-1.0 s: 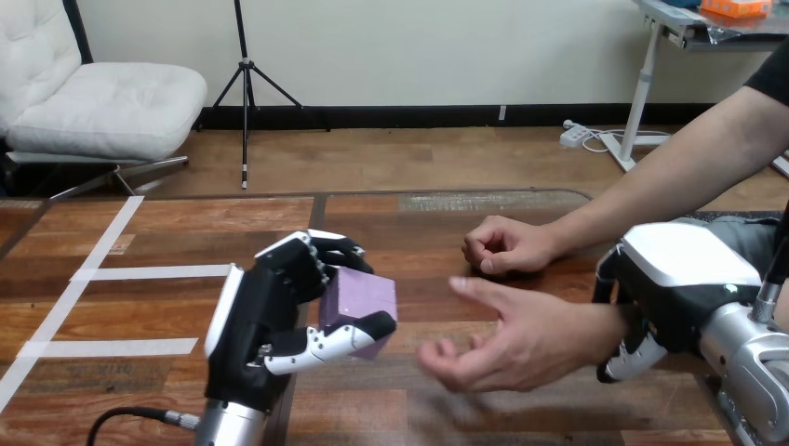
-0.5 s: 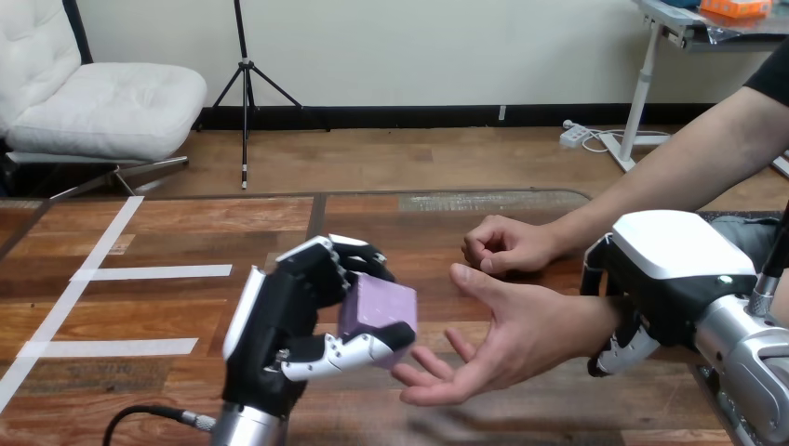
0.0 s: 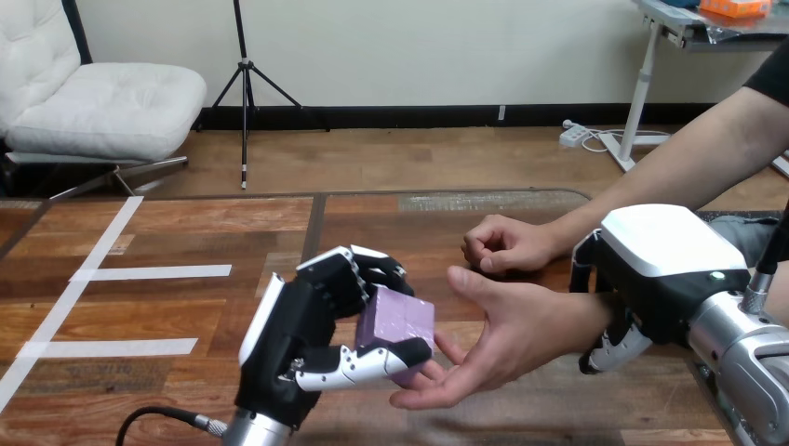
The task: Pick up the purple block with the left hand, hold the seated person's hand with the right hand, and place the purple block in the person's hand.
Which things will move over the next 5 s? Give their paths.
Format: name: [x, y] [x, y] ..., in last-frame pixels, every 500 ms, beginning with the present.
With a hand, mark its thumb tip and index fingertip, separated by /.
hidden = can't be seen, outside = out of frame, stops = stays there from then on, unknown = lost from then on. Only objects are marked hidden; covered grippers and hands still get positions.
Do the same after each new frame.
purple block: [396, 336] [405, 346] [414, 354] [423, 360] [429, 371] [429, 376] [428, 378] [428, 378] [427, 375] [424, 363] [422, 356]
left robot hand: [430, 349]/[412, 293] [439, 359]/[422, 303] [447, 368]/[429, 308] [457, 377]/[434, 312] [464, 387]/[443, 323] [465, 392]/[445, 328] [464, 393]/[444, 330] [464, 393]/[444, 330] [466, 395]/[446, 326] [470, 402]/[451, 309] [465, 405]/[455, 286]
right robot hand: [583, 365]/[577, 303] [574, 369]/[565, 304] [564, 371]/[554, 305] [555, 369]/[544, 307] [552, 369]/[540, 308] [550, 370]/[537, 309] [548, 371]/[534, 308] [549, 371]/[532, 304] [549, 372]/[527, 294] [545, 371]/[515, 270] [541, 371]/[509, 267]
person's left hand: [449, 271]/[391, 399] [443, 293]/[387, 408] [437, 310]/[382, 416] [427, 323]/[380, 420] [417, 346]/[392, 422] [414, 354]/[396, 424] [413, 356]/[396, 425] [414, 355]/[396, 424] [414, 352]/[395, 423] [414, 340]/[391, 413] [417, 333]/[385, 393]

